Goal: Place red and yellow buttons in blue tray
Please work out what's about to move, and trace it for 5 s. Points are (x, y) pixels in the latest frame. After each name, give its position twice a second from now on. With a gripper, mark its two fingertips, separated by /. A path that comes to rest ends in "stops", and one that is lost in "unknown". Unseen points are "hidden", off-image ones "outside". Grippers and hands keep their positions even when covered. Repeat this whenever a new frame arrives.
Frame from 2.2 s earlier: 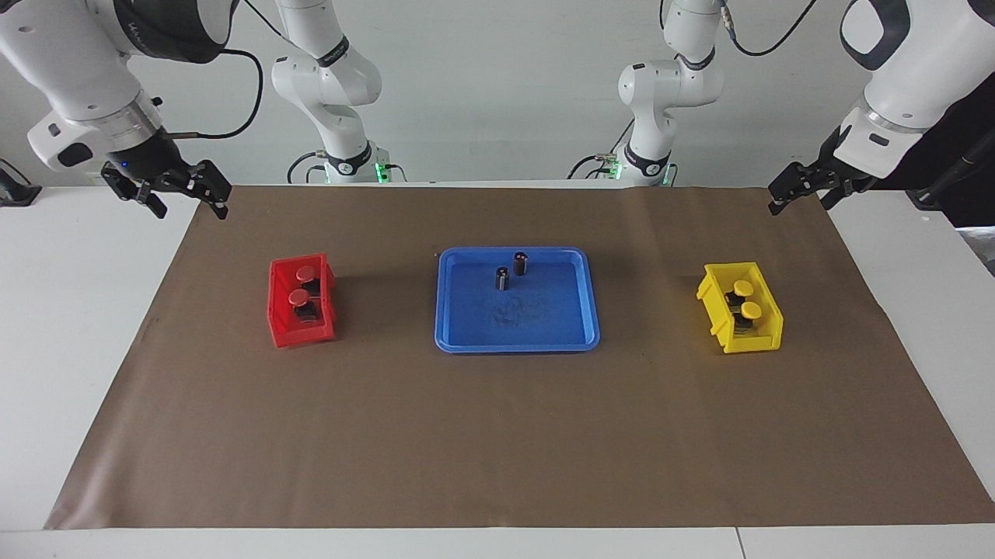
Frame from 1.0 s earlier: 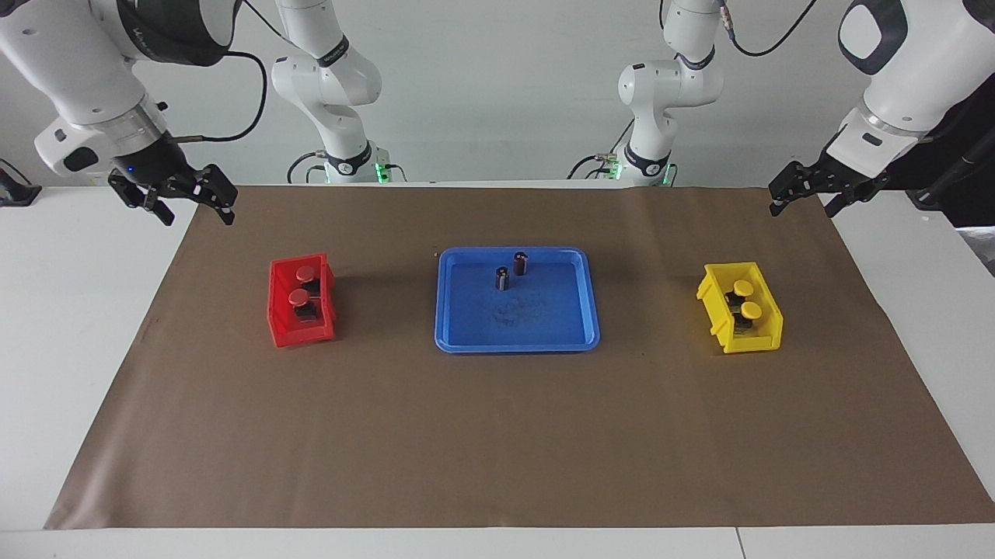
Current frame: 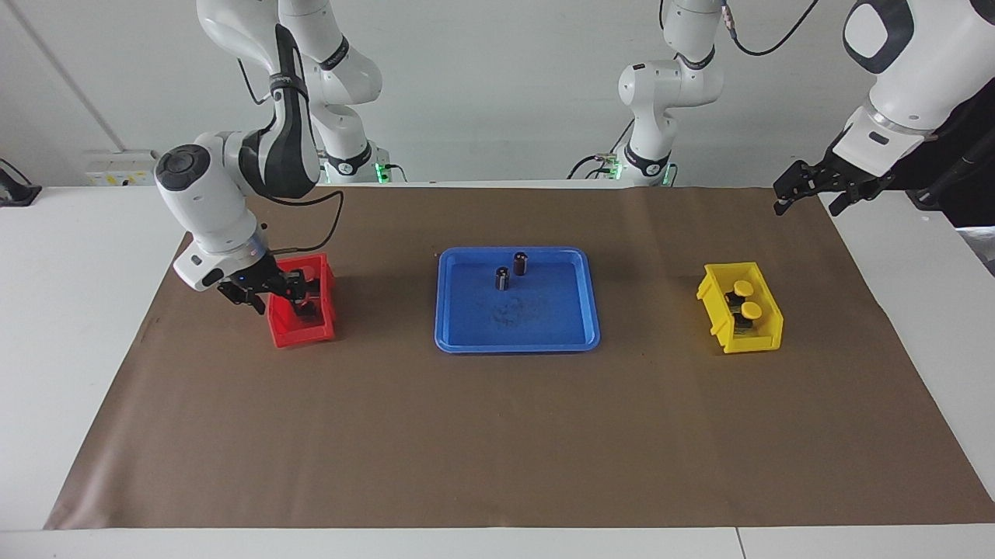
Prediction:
red push button: (303, 304) (303, 304) (303, 304) (303, 304) (303, 304) (302, 302) (315, 294) (423, 296) (494, 309) (499, 318) (500, 318)
robot's left gripper: (782, 211)/(833, 211) (781, 211)/(833, 211) (778, 210)/(830, 210) (773, 213)/(822, 213) (747, 272)/(792, 271) (742, 305)/(781, 304) (747, 311)/(774, 307) (741, 311)/(766, 307) stops
robot's right gripper: (263, 311)/(296, 309) (280, 313)/(309, 311) (285, 312)/(312, 308) (289, 309)/(314, 305) (293, 305)/(315, 302) (293, 303)/(311, 300) (290, 287)/(311, 285) (436, 294)/(456, 296) (494, 309)/(512, 312) (492, 316)/(510, 319) (478, 313)/(511, 319)

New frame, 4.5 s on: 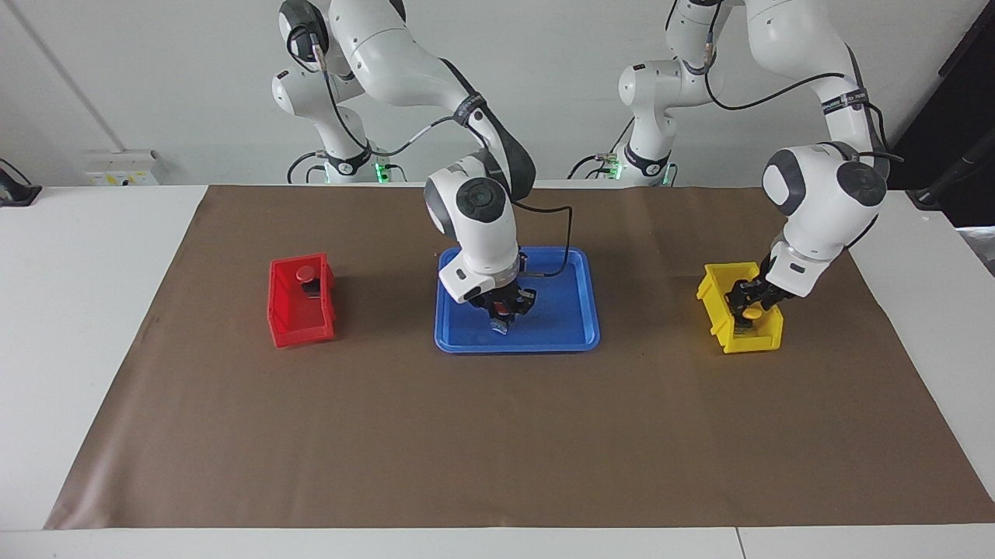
yellow push button: (748, 315) (748, 315) (748, 315) (751, 311) (736, 296) (638, 284) (555, 288) (549, 314) stops
robot's left gripper: (739, 313)/(764, 308) (739, 315)/(765, 310) (738, 316)/(764, 312) (742, 316)/(759, 313) (756, 286)/(774, 282) (622, 277)/(640, 272) (543, 285)/(561, 280) (539, 314)/(556, 308) (539, 315)/(556, 310) (537, 318)/(555, 313) (530, 312)/(556, 306)
robot's right gripper: (492, 316)/(510, 319) (478, 314)/(512, 319) (337, 301)/(379, 302) (278, 277)/(319, 272) (286, 280)/(323, 271) (278, 280)/(310, 272) (280, 282)/(312, 274) stops

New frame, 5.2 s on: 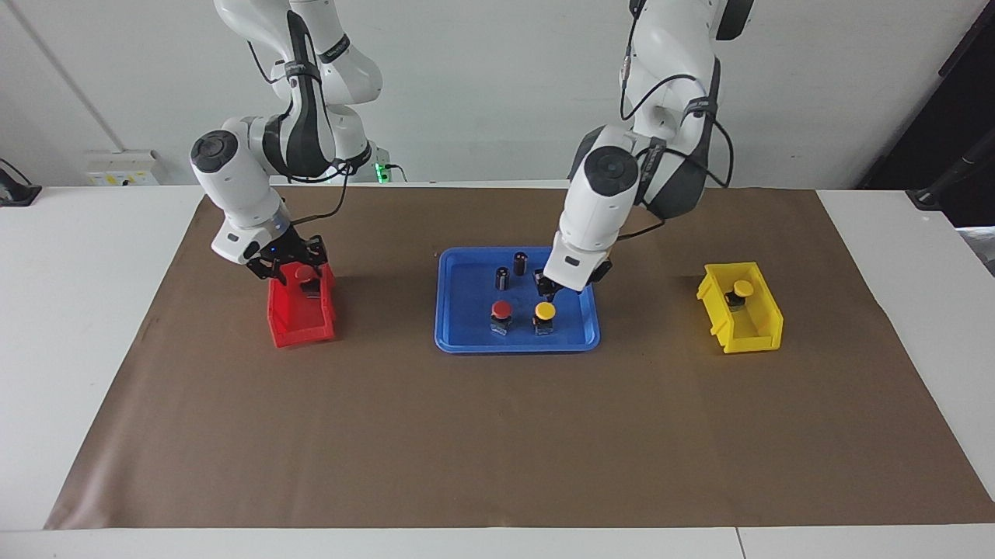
red push button: (308, 281) (308, 281) (308, 281) (308, 281) (305, 281) (337, 280) (435, 295) (458, 314) (457, 325) stops
yellow push button: (738, 293) (738, 293) (738, 293) (738, 293) (738, 293) (738, 293) (738, 293) (752, 280) (728, 267) (649, 282) (602, 302)
robot's left gripper: (550, 299)/(576, 292) (686, 247)/(731, 241) (753, 273)/(784, 268) (753, 292)/(782, 288) (735, 290)/(764, 286) (731, 291)/(759, 287) (729, 294)/(754, 290) (736, 293)/(753, 290) (730, 245)/(750, 242) (643, 275)/(662, 274) (584, 297)/(603, 296)
robot's right gripper: (286, 283)/(318, 275) (284, 282)/(315, 275) (286, 282)/(316, 274) (289, 281)/(315, 275) (294, 282)/(312, 277) (300, 271)/(321, 267) (444, 290)/(464, 290) (445, 318)/(464, 319) (437, 320)/(472, 322) (292, 271)/(344, 278) (188, 224)/(241, 230)

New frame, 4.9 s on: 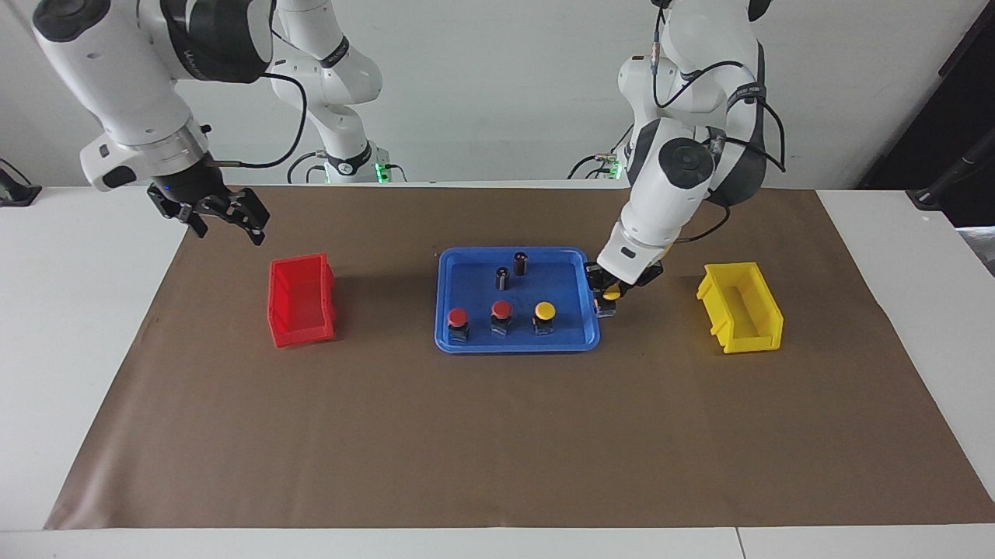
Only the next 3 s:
yellow push button: (608, 301) (577, 306) stops
robot's left gripper: (594, 297)/(614, 295) (559, 301)/(578, 300) (563, 307)/(581, 306) (565, 310)/(583, 309) (561, 310)/(588, 307) (608, 263)/(648, 257) (677, 221)/(725, 214)
robot's right gripper: (197, 230)/(250, 237) (176, 217)/(228, 221) (169, 211)/(222, 216) (172, 212)/(225, 216) (184, 213)/(238, 216) stops

